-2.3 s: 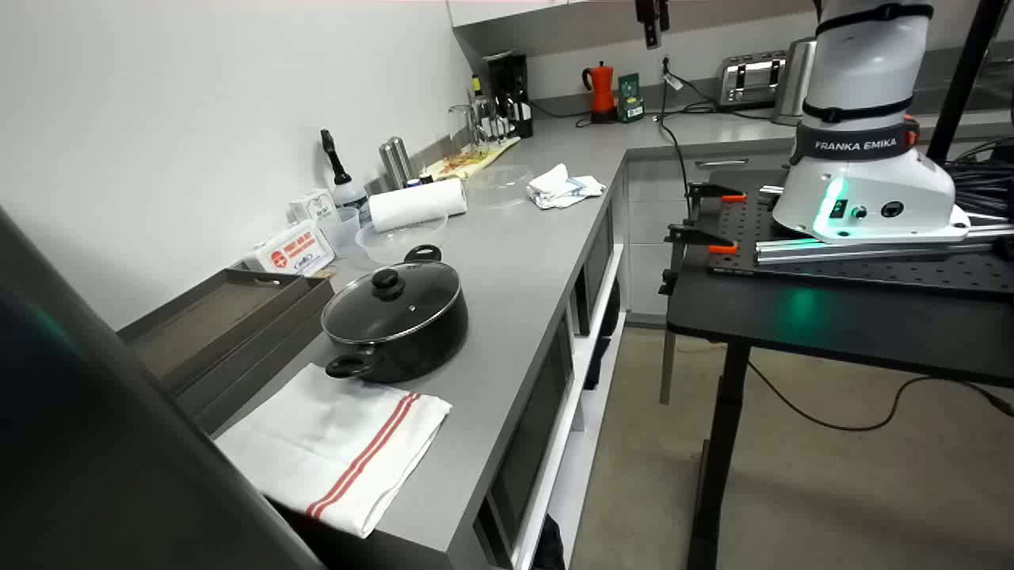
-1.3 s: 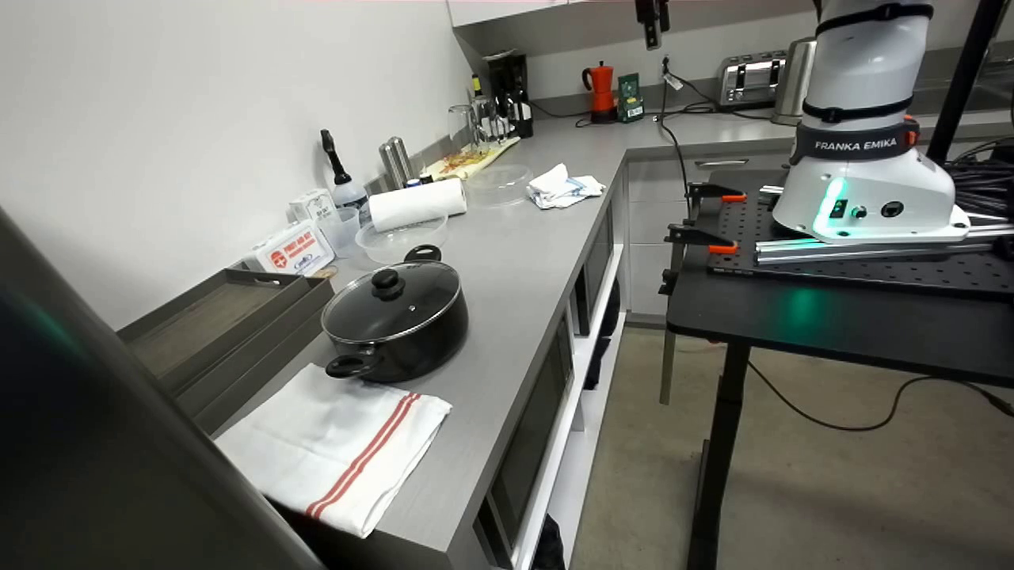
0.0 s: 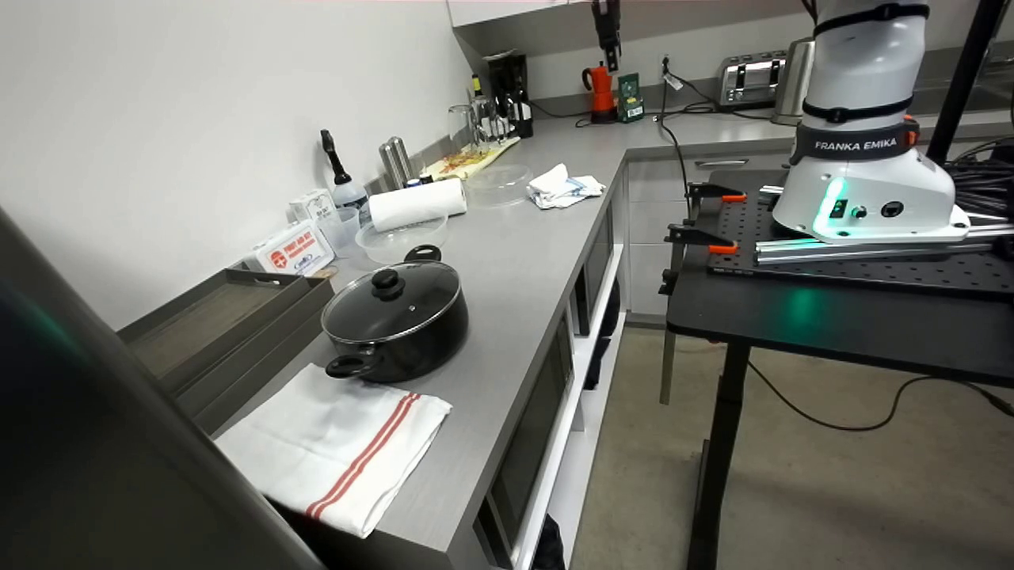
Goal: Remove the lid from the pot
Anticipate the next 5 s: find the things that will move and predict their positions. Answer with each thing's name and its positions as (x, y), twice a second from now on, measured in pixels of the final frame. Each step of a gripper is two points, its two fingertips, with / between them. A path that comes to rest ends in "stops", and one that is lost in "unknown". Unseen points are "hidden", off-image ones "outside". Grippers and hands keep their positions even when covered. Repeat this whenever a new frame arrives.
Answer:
gripper: (612, 58)/(611, 74) (560, 84)/(567, 99) (507, 115)/(518, 130) (459, 152)/(472, 166) (426, 195)/(439, 208) (403, 233)/(419, 246) (381, 257)/(397, 272) (376, 270)/(390, 286) stops

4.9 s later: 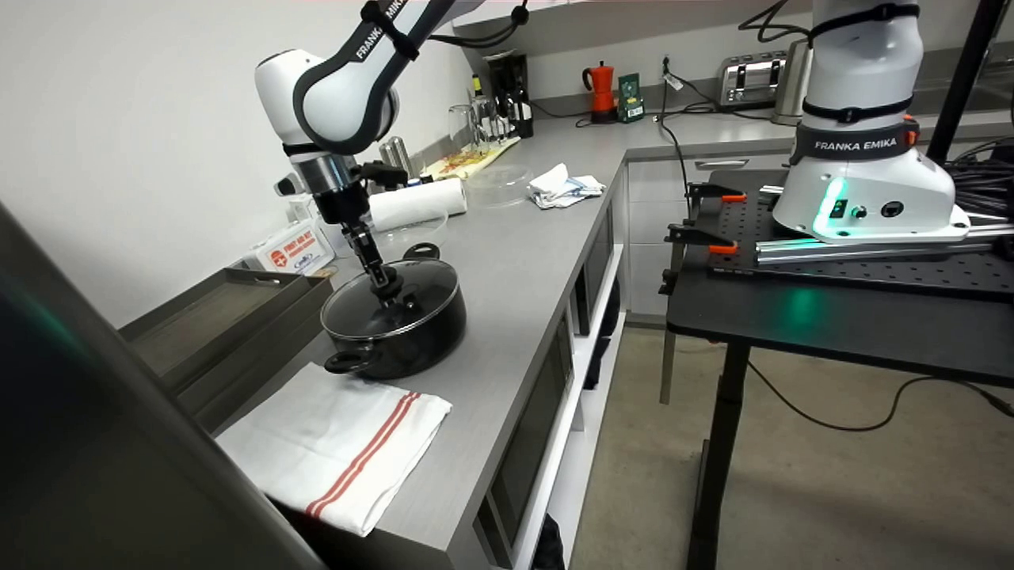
glass lid with black knob: (390, 298) (390, 297) (387, 293) (386, 283) (384, 269) (394, 231) (421, 203) (453, 191) (492, 193) (509, 212) (515, 229)
gripper: (373, 272)/(382, 285) (374, 265)/(385, 280) (378, 272)/(384, 281) (378, 272)/(384, 280) (374, 248)/(382, 256) (380, 210)/(388, 218) (414, 182)/(418, 189) (448, 170)/(448, 175) (489, 175)/(488, 180) (506, 196)/(505, 201) (511, 216)/(510, 221)

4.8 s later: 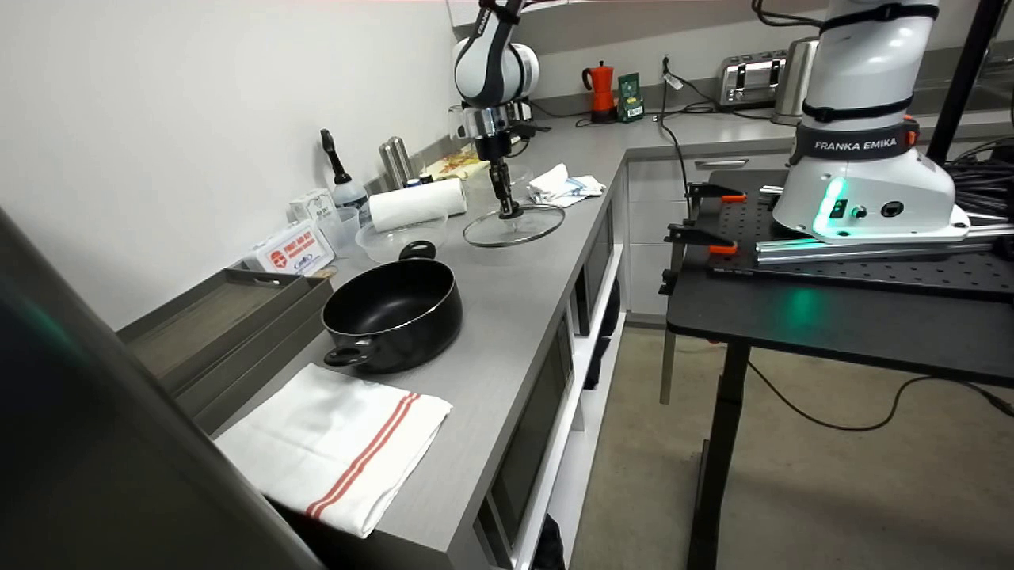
glass lid with black knob: (513, 223) (516, 238) (510, 241) (502, 228) (497, 213) (493, 205) (495, 211) (496, 217) stops
gripper: (509, 210)/(508, 215) (512, 223)/(510, 229) (507, 226)/(505, 232) (501, 214)/(497, 221) (495, 198)/(491, 205) (494, 191)/(488, 197) (494, 195)/(488, 201) (500, 212)/(494, 218) stops

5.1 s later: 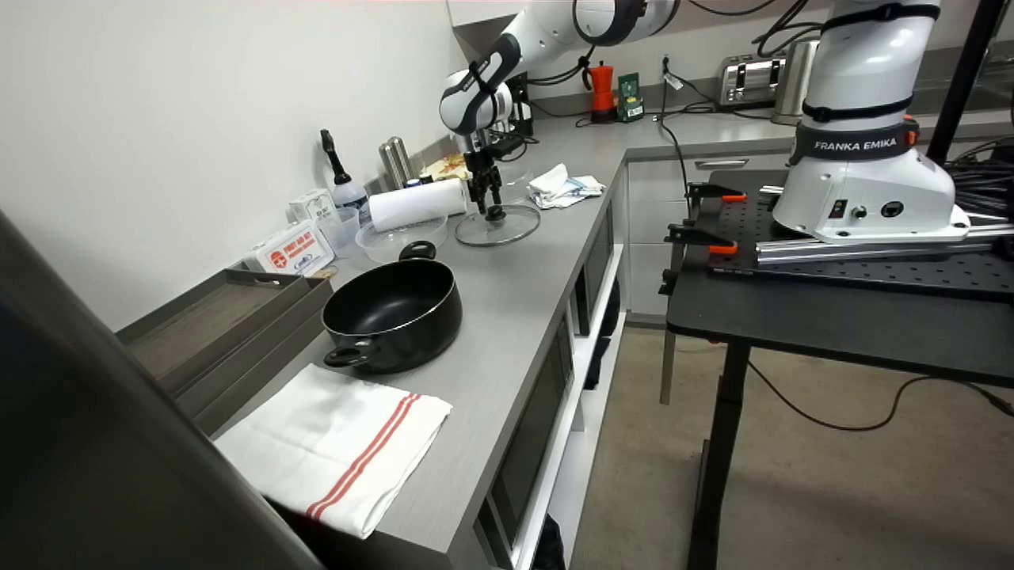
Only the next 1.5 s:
gripper: (499, 204)/(487, 214) (491, 201)/(477, 212) (463, 184)/(451, 192) (465, 168)/(458, 175)

